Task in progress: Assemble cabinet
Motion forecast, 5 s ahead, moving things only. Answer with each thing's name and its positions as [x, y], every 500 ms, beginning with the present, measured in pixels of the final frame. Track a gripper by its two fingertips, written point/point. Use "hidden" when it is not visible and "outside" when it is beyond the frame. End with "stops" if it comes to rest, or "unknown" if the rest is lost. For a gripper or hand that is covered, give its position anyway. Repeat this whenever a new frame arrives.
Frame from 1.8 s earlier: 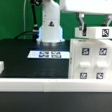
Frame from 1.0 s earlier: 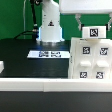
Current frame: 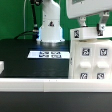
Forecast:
gripper: [86, 32]/[99, 31] [90, 32]/[96, 31] [93, 32]/[93, 31] [94, 31]/[93, 31] [98, 23]/[97, 19] [95, 22]/[107, 19] [93, 21]/outside [89, 21]/outside [93, 21]/outside [93, 22]/outside [98, 25]/[111, 24]

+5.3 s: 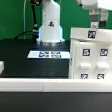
gripper: [96, 29]/[103, 27] [94, 31]/[99, 29] [93, 33]/[97, 31] [92, 33]/[96, 31] [89, 33]/[100, 31] [85, 33]/[102, 32] [84, 32]/[105, 32] [86, 32]/[105, 32] [87, 33]/[101, 33] [90, 33]/[100, 33] [92, 31]/[105, 31]

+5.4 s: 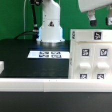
gripper: [94, 26]/[110, 24] [92, 26]/outside [87, 26]/outside [86, 26]/outside [89, 25]/[111, 24] [90, 26]/[105, 25] [96, 28]/[98, 28] [104, 29]/[93, 29] [103, 28]/[91, 29] [98, 32]/[89, 32] [95, 33]/[87, 33]

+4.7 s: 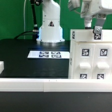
white cabinet top block: [93, 35] [93, 35] [94, 35] [93, 35] [94, 36] [95, 36] [95, 36] [93, 36] [92, 36] [93, 36] [93, 36]
gripper: [97, 33]/[88, 33] [93, 33]/[87, 33] [91, 33]/[89, 33] [88, 33]/[92, 33] [84, 33]/[97, 34] [84, 33]/[101, 34] [84, 33]/[103, 34] [84, 33]/[104, 34] [87, 34]/[105, 34] [90, 35]/[104, 35] [94, 35]/[101, 35]

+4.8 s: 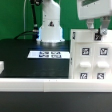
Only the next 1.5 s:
gripper: [92, 35]/[102, 35] [95, 35]/[98, 36] [96, 35]/[100, 36] [97, 35]/[101, 36]

